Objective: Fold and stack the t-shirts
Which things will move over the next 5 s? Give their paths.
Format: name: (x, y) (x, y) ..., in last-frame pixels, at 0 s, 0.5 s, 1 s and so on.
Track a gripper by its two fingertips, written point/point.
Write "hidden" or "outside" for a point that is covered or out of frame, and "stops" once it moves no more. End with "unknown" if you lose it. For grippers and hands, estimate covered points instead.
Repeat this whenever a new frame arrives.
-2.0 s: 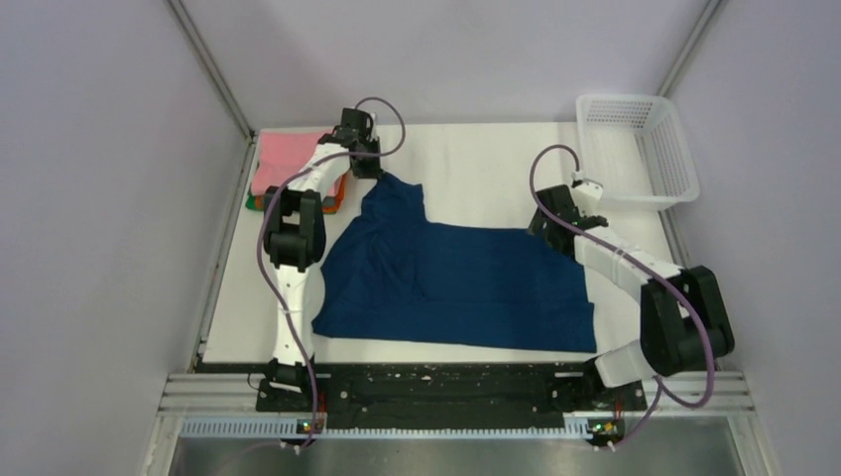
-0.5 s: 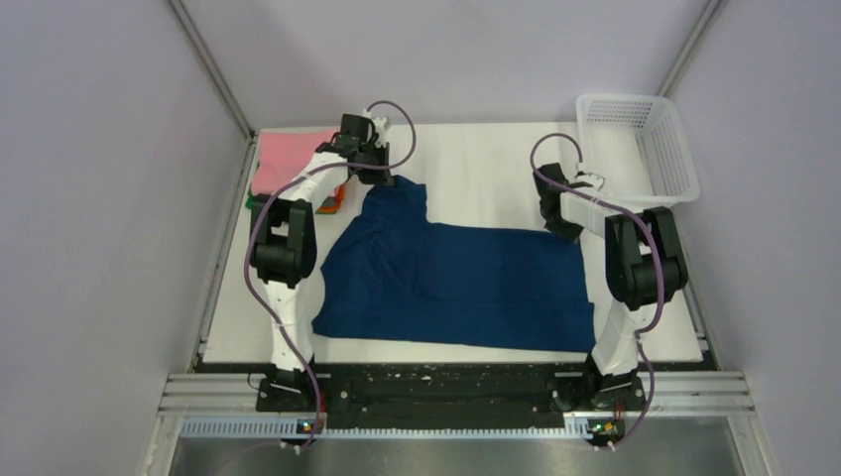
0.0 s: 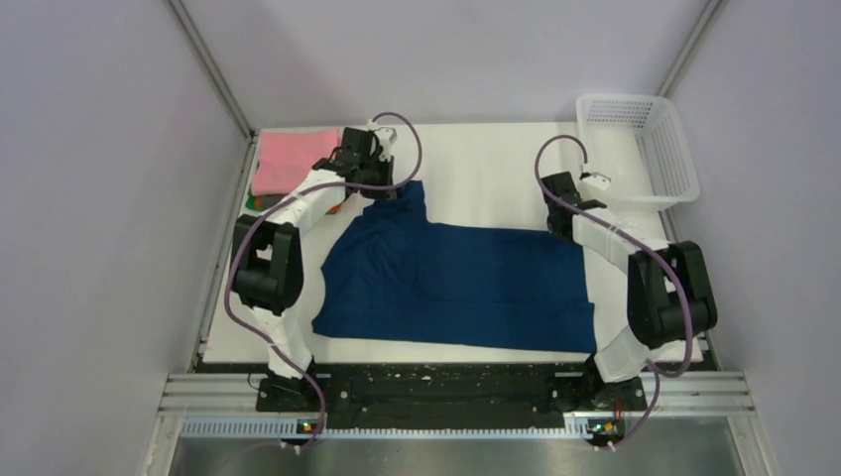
navy blue t-shirt with cartoon print: (445, 279) (449, 287) (450, 292) (450, 296) (451, 299) (452, 300) (454, 299) (456, 272) (465, 243) (456, 240) (455, 239)
robot's left gripper: (396, 196)/(396, 196) (389, 224)/(389, 224) (366, 243)/(366, 243) (359, 265)/(359, 265) (347, 310)/(353, 307) (351, 297)/(385, 282) (370, 293)/(400, 277) (390, 235)/(416, 218) (454, 155)/(470, 138) (450, 141)/(471, 130) (437, 152)/(464, 144)
robot's right gripper: (570, 232)/(570, 232) (572, 246)/(572, 246) (578, 250)/(579, 250) (579, 251)/(580, 251) (577, 272)/(586, 276) (564, 262)/(600, 278) (520, 265)/(553, 277) (524, 269)/(556, 282) (466, 311)/(498, 309) (459, 315)/(490, 308) (489, 298)/(524, 302)

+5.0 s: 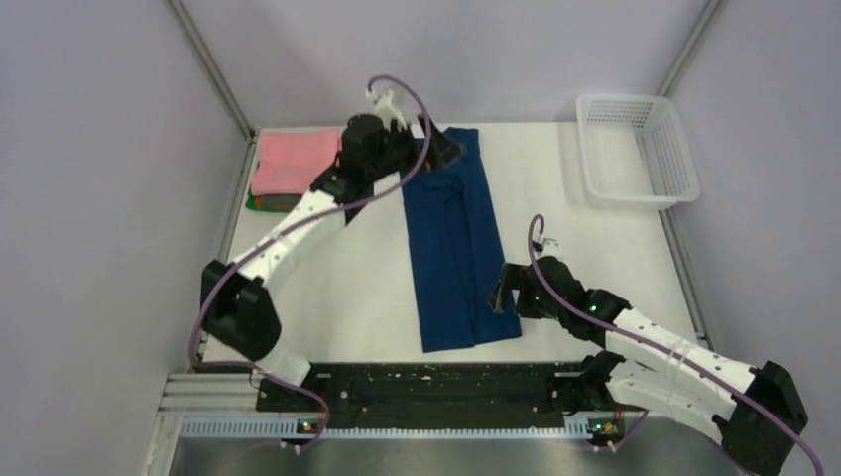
navy blue t-shirt with cartoon print: (455, 239) (455, 239) (455, 239) (455, 239) (455, 231) (455, 220) (454, 210) (453, 202) stops
robot's left gripper: (437, 155)/(464, 148) (407, 323)/(434, 316) (417, 347)/(431, 344) (432, 349)/(432, 349) (434, 348)/(434, 348) (435, 274)/(435, 274) (422, 221)/(422, 221) (418, 200)/(418, 200) (405, 205)/(420, 197) (397, 253)/(423, 241) (411, 268)/(426, 260)
robot's right gripper: (489, 298)/(524, 302) (499, 316)/(524, 318) (504, 320)/(521, 322) (512, 326)/(515, 326) (507, 333)/(508, 333) (497, 270)/(498, 270) (496, 222)/(497, 222) (495, 200)/(496, 201) (484, 188)/(498, 193) (490, 223)/(518, 230) (492, 245)/(517, 254)

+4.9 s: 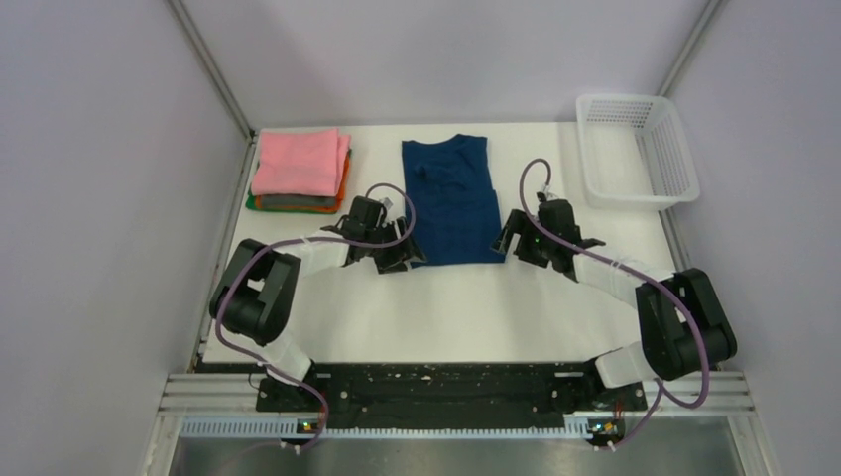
navy blue t-shirt with cartoon print: (453, 201) (453, 201) (454, 217) (455, 236) (455, 240) (453, 219) (453, 213) (451, 210) (449, 208) (451, 209) (454, 214)
robot's left gripper: (408, 268)/(426, 259) (422, 263)/(422, 263) (422, 263)/(422, 263) (418, 309)/(418, 309) (420, 279)/(420, 279) (408, 207)/(408, 207) (408, 183)/(408, 183) (408, 182)/(410, 182) (391, 188)/(416, 174) (412, 207)/(436, 192) (429, 232)/(452, 219)
robot's right gripper: (492, 246)/(518, 254) (491, 251)/(507, 257) (496, 257)/(497, 257) (501, 299)/(501, 300) (503, 278)/(504, 278) (502, 206)/(502, 207) (500, 180)/(501, 180) (490, 178)/(493, 179) (483, 172)/(507, 181) (442, 205)/(458, 211) (458, 224)/(473, 232)

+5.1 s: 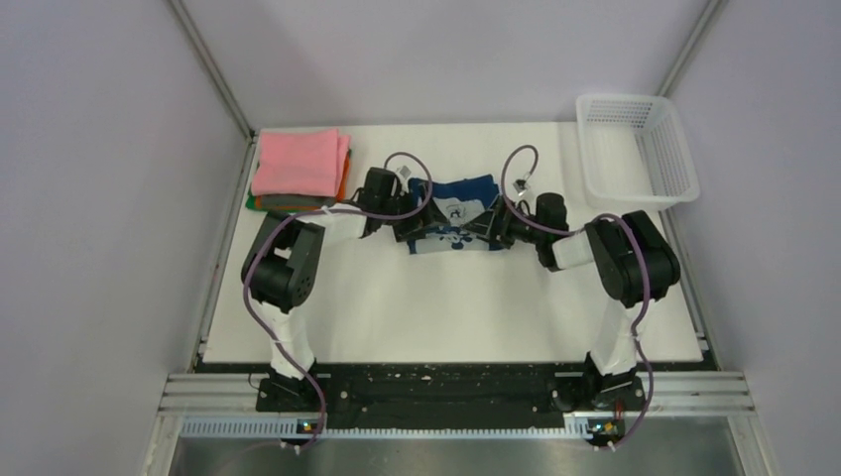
navy blue t-shirt with cartoon print: (455, 216) (455, 216) (455, 216) (457, 213) (457, 212) (457, 212) (456, 211) (451, 208) (392, 182) (335, 152) (323, 139)
robot's left gripper: (425, 235)/(448, 223) (414, 214)/(441, 203) (415, 194)/(437, 180) (412, 191)/(434, 177) (382, 191)/(410, 177) (398, 219)/(425, 209) (420, 211)/(438, 206) (419, 203)/(419, 203) (369, 161)/(369, 161) (330, 130)/(330, 130) (316, 104)/(316, 104)
robot's right gripper: (463, 228)/(478, 236) (471, 214)/(486, 223) (458, 172)/(473, 182) (467, 176)/(482, 188) (503, 193)/(529, 199) (525, 233)/(555, 241) (533, 234)/(565, 242) (540, 232)/(572, 241) (543, 235)/(576, 246) stops

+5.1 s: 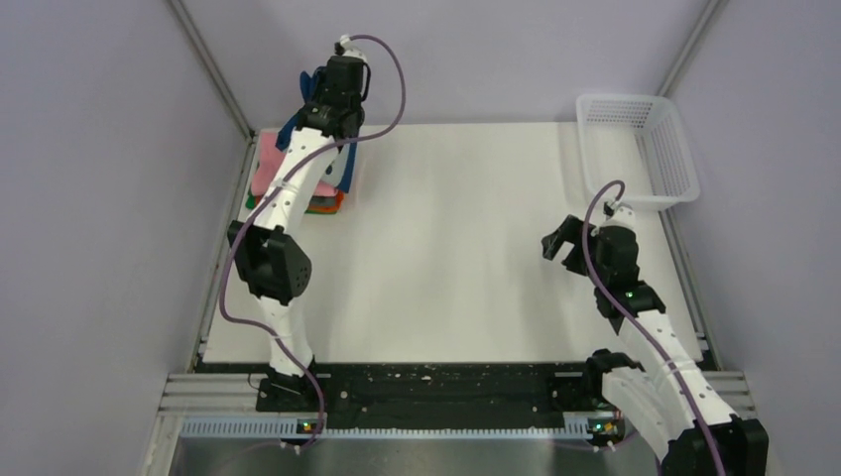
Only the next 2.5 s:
navy blue t-shirt with cartoon print: (319, 135) (307, 155) stops
robot's left gripper: (309, 109)/(309, 109) (285, 125)/(285, 125) (268, 143)/(268, 143) (260, 158)/(270, 160) (223, 153)/(255, 150) (277, 135)/(315, 124)

